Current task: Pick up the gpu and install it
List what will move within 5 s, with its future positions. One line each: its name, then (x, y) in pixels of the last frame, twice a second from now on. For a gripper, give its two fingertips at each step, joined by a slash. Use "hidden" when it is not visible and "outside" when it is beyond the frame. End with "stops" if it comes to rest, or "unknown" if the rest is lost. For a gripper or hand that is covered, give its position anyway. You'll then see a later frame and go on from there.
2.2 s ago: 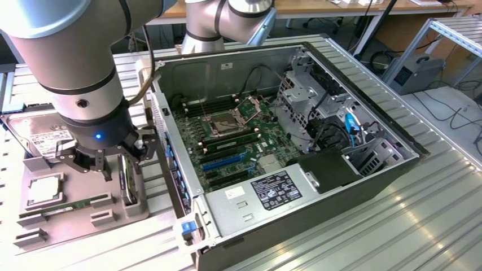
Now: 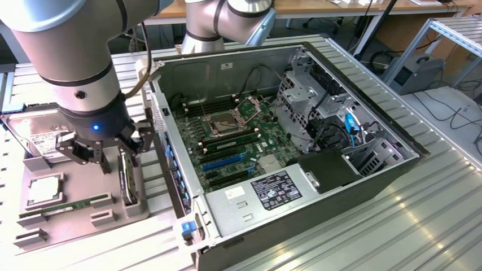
gripper: (135, 163)/(109, 169) (134, 159)/(108, 165) (133, 158)/(108, 163) (134, 158)/(108, 164) (134, 159)/(109, 164) (134, 159)/(109, 164) (134, 159)/(109, 164) (128, 161)/(115, 164) stops

